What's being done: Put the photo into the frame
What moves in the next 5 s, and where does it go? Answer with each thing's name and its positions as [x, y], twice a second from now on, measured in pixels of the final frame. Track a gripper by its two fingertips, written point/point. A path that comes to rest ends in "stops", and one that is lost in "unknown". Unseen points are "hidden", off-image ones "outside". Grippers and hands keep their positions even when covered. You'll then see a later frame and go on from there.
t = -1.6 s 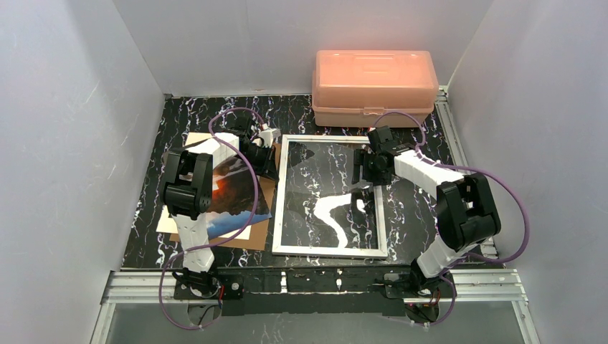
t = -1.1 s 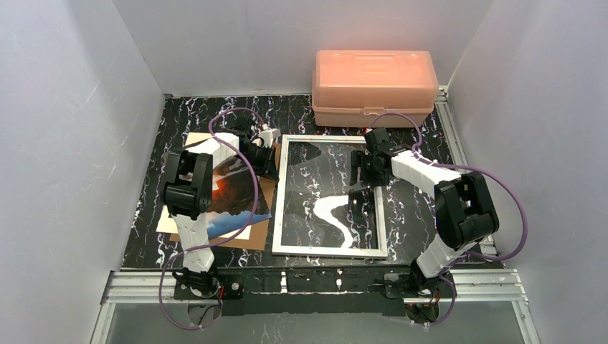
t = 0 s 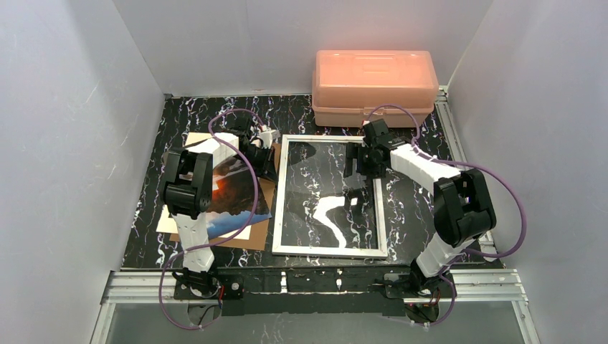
robot's right gripper: [345, 175]/[367, 177] [355, 165]/[378, 170] [353, 169]/[376, 174] [349, 170]/[370, 176] [356, 171]/[379, 176] [354, 170]/[376, 176] [351, 167]/[372, 175] [346, 159]/[363, 169] [344, 167]/[357, 176] [348, 170]/[350, 172] [345, 161]/[345, 161]

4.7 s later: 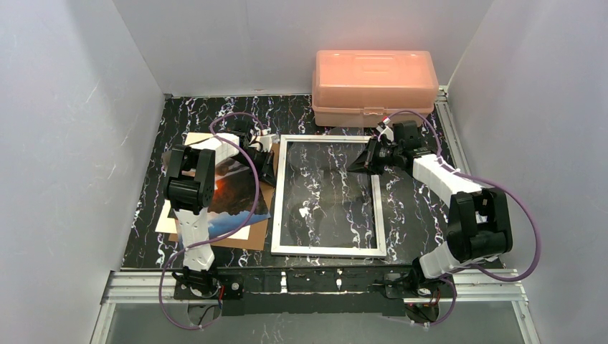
clear plastic sheet: [328, 190] [326, 183] [324, 180] [324, 179] [325, 180] [326, 186] [326, 188] [326, 182] [318, 170] [310, 167] [305, 167]
robot's left gripper: [277, 185]/[277, 185] [277, 185]/[277, 185] [276, 186]/[276, 186] [276, 187]/[276, 187] [276, 187]/[276, 187] [275, 185]/[275, 185] [273, 184]/[273, 184] [274, 181]/[274, 181] [276, 178]/[276, 178] [271, 174]/[271, 174] [257, 162]/[257, 162]
robot's right gripper: [348, 168]/[348, 169] [342, 154]/[342, 154] [340, 154]/[340, 154] [341, 154]/[341, 154] [340, 151]/[340, 151] [342, 153]/[343, 154] [349, 167]/[352, 170] [347, 156]/[347, 156] [322, 128]/[322, 128] [324, 144]/[324, 144] [316, 127]/[316, 127]

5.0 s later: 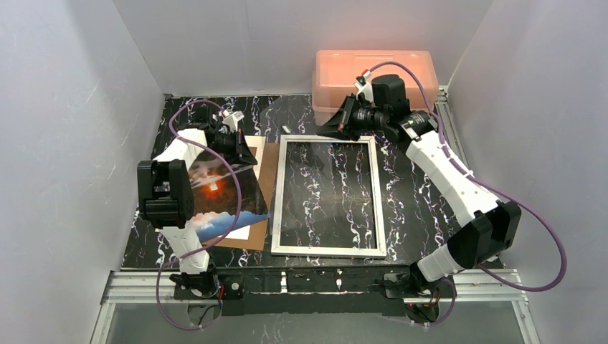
clear plastic sheet: [305, 167] [321, 183] [328, 188] [328, 189] [326, 183] [323, 176] [319, 171] [316, 168] [313, 176] [316, 179] [320, 180]
robot's left gripper: [257, 162]/[257, 162] [265, 169]/[267, 168] [270, 175]/[271, 175] [274, 181]/[276, 181] stops
robot's right gripper: [318, 131]/[318, 131] [345, 161]/[345, 161] [354, 162]/[354, 162] [356, 163]/[356, 163] [349, 152]/[349, 152] [340, 141]/[340, 141] [339, 135]/[339, 135] [332, 132]/[332, 132] [331, 146]/[331, 146] [333, 151]/[333, 151] [339, 154]/[339, 154]

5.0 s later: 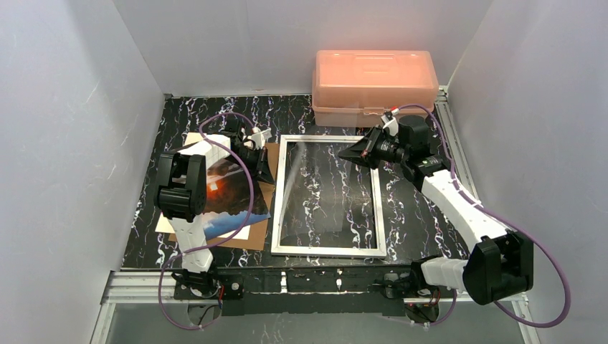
robot's right gripper: [339, 154]/[339, 154] [343, 155]/[343, 155] [340, 151]/[340, 151] [336, 148]/[336, 148] [332, 149]/[332, 149] [336, 151]/[336, 151] [342, 154]/[342, 154] [342, 156]/[342, 156] [338, 162]/[338, 162] [332, 145]/[332, 145] [330, 144]/[330, 144]

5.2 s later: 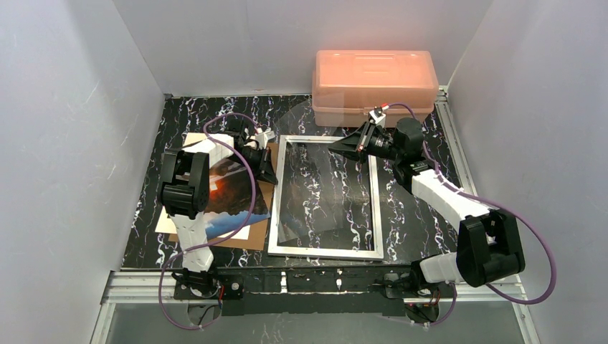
clear plastic sheet: [314, 174] [317, 172] [316, 174] [316, 183] [321, 192] stops
robot's right gripper: [329, 145]/[329, 145] [331, 142]/[331, 142] [333, 147]/[333, 147] [335, 151]/[335, 151] [341, 168]/[341, 168] [348, 167]/[348, 167] [352, 167]/[352, 167] [355, 168]/[355, 168] [359, 174]/[359, 174] [355, 169]/[355, 169] [353, 167]/[353, 167]

